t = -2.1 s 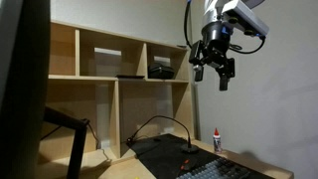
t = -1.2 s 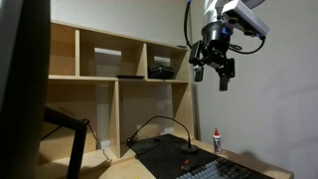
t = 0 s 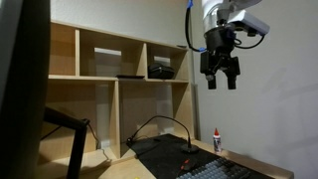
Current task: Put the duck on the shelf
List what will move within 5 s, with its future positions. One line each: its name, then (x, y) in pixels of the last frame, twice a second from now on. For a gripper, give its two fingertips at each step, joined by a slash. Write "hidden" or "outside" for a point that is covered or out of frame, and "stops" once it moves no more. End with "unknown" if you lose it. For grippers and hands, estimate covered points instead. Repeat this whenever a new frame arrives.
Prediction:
gripper: (231, 89)/(213, 89) (231, 88)/(216, 89) (218, 104)/(205, 107) (197, 110)/(184, 114) (185, 131)/(170, 136) (170, 147)/(153, 154) (159, 151)/(141, 157) (155, 158)/(136, 165) (153, 172)/outside (145, 177)/outside outside

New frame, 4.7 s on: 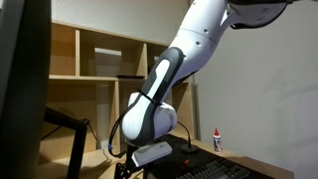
yellow rubber duck: (137, 177) (137, 177) (139, 164) (140, 156) (137, 143) (135, 101) (135, 85) (135, 72) (138, 64) (140, 65) (138, 68)
gripper: outside outside outside (142, 146)/(137, 148) (140, 143)/(135, 145) (138, 93)/(133, 92) (138, 90)/(133, 89) (141, 61)/(136, 59) (142, 62)/(138, 60) (143, 66)/(140, 64) (142, 69)/(139, 66)

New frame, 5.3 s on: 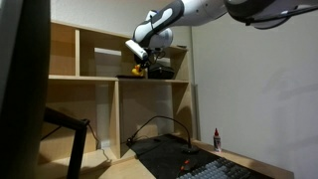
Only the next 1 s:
gripper: (140, 71)/(137, 69) (136, 73)/(134, 70) (138, 71)/(132, 65)

